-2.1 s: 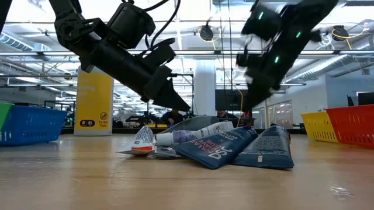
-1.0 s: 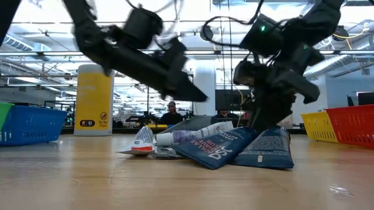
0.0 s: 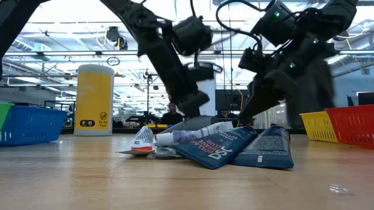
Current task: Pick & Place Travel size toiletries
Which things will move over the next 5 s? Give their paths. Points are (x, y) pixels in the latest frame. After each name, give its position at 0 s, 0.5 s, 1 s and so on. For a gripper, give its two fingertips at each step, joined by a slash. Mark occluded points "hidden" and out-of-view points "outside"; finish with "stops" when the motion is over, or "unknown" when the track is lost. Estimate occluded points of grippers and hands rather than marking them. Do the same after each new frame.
robot's left gripper: (200, 121)/(200, 122) (199, 123)/(199, 124) (179, 141)/(179, 141) (196, 122)/(196, 122) (208, 134)/(209, 135) (203, 125)/(203, 125) (215, 125)/(215, 125) (204, 138)/(204, 138) (206, 124)/(207, 125) (218, 139)/(218, 139) (215, 145)/(215, 145)
robot's right gripper: (242, 114)/(242, 114) (227, 109)/(227, 111) (232, 134)/(231, 133) (238, 121)/(239, 121) (240, 130)/(239, 129) (249, 128)/(249, 127) (233, 118)/(235, 119) (239, 133)/(241, 129) (233, 121)/(234, 120) (234, 133)/(236, 134) (236, 132)/(238, 136)

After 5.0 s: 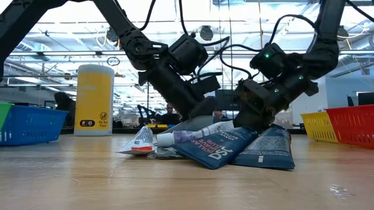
black comb: hidden hidden hidden hidden hidden hidden (178, 121) (170, 107) (156, 78) (162, 52) (205, 84)
robot's left gripper: (215, 145)/(215, 145) (219, 147)/(220, 148) (220, 141)/(221, 142) (212, 79)/(213, 79) (206, 115)/(211, 119) (209, 128)/(213, 133) (210, 134)/(210, 135) (184, 126)/(184, 127) (149, 83)/(149, 83) (159, 51)/(158, 51) (206, 95)/(206, 95)
robot's right gripper: (236, 132)/(238, 136) (236, 131)/(238, 136) (237, 135)/(237, 135) (234, 125)/(234, 125) (235, 124)/(235, 124) (236, 125)/(236, 125) (236, 125)/(236, 125) (230, 106)/(230, 108) (234, 92)/(238, 92) (247, 71)/(247, 75) (243, 72)/(239, 78)

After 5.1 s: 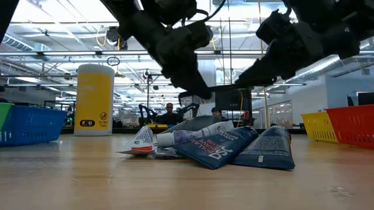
black comb: (214, 92) (217, 89) (231, 95) hidden hidden hidden hidden hidden hidden hidden hidden
robot's left gripper: (210, 97)/(210, 97) (215, 90)/(215, 90) (208, 82)/(209, 79) (187, 84)/(189, 85) (186, 87)/(187, 87) (186, 87)/(187, 87) (190, 83)/(192, 84) (172, 87)/(172, 89) (138, 106)/(136, 107) (180, 100)/(173, 97) (202, 127)/(192, 129)
robot's right gripper: (242, 75)/(238, 80) (238, 77)/(237, 79) (253, 85)/(252, 85) (371, 36)/(371, 36) outside outside (306, 31)/(302, 40) (234, 64)/(232, 68) (231, 90)/(227, 93) (227, 81)/(223, 85) (228, 86)/(224, 89)

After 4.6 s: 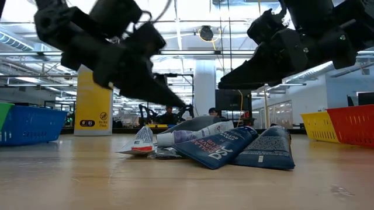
gray tube: (192, 127) (191, 127) (189, 128) (187, 129) (196, 122) (216, 118) (236, 110) (253, 97) (269, 83) (307, 86) (358, 100)
white and purple toothpaste tube: (195, 134) (201, 135) (204, 135) stops
navy shave butter tube: (266, 149) (271, 150) (274, 150) (276, 150) stops
white and red toothpaste tube: (140, 143) (138, 143) (136, 143) (134, 144) stops
robot's left gripper: (187, 108)/(180, 106) (203, 133)/(192, 136) (210, 139)/(198, 143) (208, 140)/(199, 142) (210, 136)/(207, 135) (233, 112)/(233, 100) (208, 104)/(209, 98) (182, 114)/(184, 112) (177, 114)/(179, 112) stops
robot's right gripper: (226, 80)/(222, 84) (229, 87)/(225, 90) (230, 91)/(226, 93) (230, 85)/(226, 87) (232, 85)/(228, 88) (241, 99)/(225, 86) (245, 99)/(230, 95) (228, 133)/(218, 130) (240, 102)/(234, 103) (348, 65)/(344, 72) (368, 88)/(363, 91)

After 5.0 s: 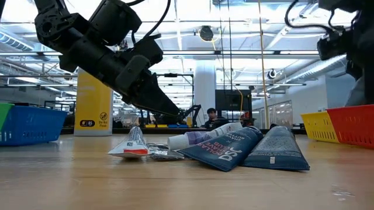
white and purple toothpaste tube: (205, 136) (205, 136) (205, 136) (205, 136) (205, 136) (204, 136) (169, 88) hidden hidden hidden hidden
navy shave butter tube: (278, 151) (278, 151) (278, 151) (278, 151) (278, 151) (291, 151) (300, 152) stops
navy shave butter tube: (226, 148) (226, 148) (226, 148) (226, 148) (226, 148) (233, 151) (238, 153) stops
robot's left gripper: (178, 113)/(179, 112) (178, 113)/(180, 111) (181, 108)/(182, 106) (191, 66)/(189, 59) (218, 107)/(226, 95) (215, 147)/(221, 143) (199, 99)/(200, 97) (28, 12)/(22, 5) outside outside outside
robot's right gripper: (368, 88)/(363, 91) (365, 92)/(358, 94) (304, 63)/(298, 75) (254, 86)/(242, 91) (268, 100)/(253, 104) (276, 108)/(261, 110) (274, 107)/(260, 110) (273, 105)/(259, 108) (269, 101)/(256, 105) (259, 97)/(247, 99) (214, 86)/(213, 85)

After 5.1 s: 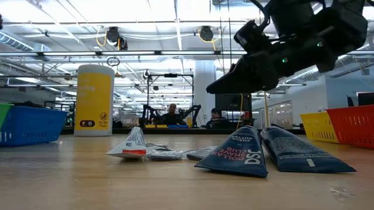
navy shave butter tube: (300, 152) (300, 152) (300, 152) (300, 152) (300, 152) (300, 152) (300, 152) (300, 152) (283, 151) (283, 150) (289, 149)
navy shave butter tube: (238, 153) (238, 153) (238, 153) (238, 153) (238, 153) (238, 153) (238, 153) (238, 153) (236, 152) (232, 152) (227, 153)
blue plastic basket: (29, 125) (29, 125) (29, 125) (29, 125) (29, 125) (31, 126) (34, 126) (36, 126) stops
robot's left gripper: outside outside outside outside (12, 89)/(10, 89) (27, 114)/(17, 116) (84, 102)/(80, 106) (164, 48)/(165, 43) (172, 98)/(175, 97) stops
robot's right gripper: (213, 88)/(212, 87) (212, 87)/(211, 87) (215, 84)/(213, 85) (217, 85)/(214, 86) (219, 90)/(216, 91) (224, 92)/(220, 94) (236, 85)/(227, 92) (309, 91)/(265, 100) (323, 139)/(267, 125) (322, 123)/(268, 115) (288, 130)/(244, 117)

